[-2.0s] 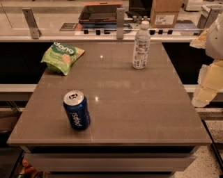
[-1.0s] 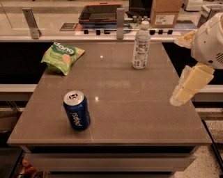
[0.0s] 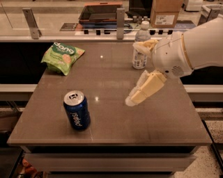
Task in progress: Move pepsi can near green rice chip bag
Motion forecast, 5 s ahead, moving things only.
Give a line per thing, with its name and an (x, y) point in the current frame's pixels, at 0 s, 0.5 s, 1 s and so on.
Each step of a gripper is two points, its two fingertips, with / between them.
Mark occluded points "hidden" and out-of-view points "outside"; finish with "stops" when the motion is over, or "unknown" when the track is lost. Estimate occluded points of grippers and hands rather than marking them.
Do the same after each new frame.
blue pepsi can: (77, 110) (77, 110) (77, 110) (77, 110) (77, 110) (77, 110) (77, 110) (72, 115) (72, 116) (73, 112) (77, 103)
robot gripper: (128, 103)/(134, 45) (111, 112)/(118, 57) (94, 120)/(105, 65) (80, 129)/(95, 71) (69, 138)/(85, 78) (64, 140)/(80, 84) (60, 135)/(75, 90) (58, 124)/(67, 98) (57, 123)/(67, 98) (59, 119)/(68, 96) (64, 108)/(73, 86)

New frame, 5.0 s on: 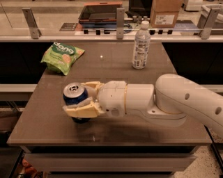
blue pepsi can: (77, 103) (88, 81) (93, 65) (92, 59) (94, 55) (97, 53) (99, 50) (92, 47) (84, 46) (80, 47) (79, 50)
robot gripper: (64, 108)/(73, 86) (75, 84)/(85, 66) (80, 65)/(90, 51) (80, 59)/(90, 46) (82, 55)/(92, 43) (85, 52)/(96, 41) (87, 49)/(98, 38) (82, 47)/(92, 36) (73, 46)/(85, 35) (69, 47)/(80, 36) (68, 50)/(80, 39)

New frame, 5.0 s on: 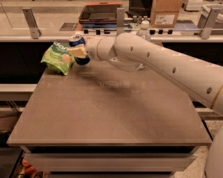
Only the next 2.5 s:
robot gripper: (68, 50)/(80, 39) (69, 52)/(81, 42) (69, 54)/(81, 43) (69, 54)/(80, 43) stops

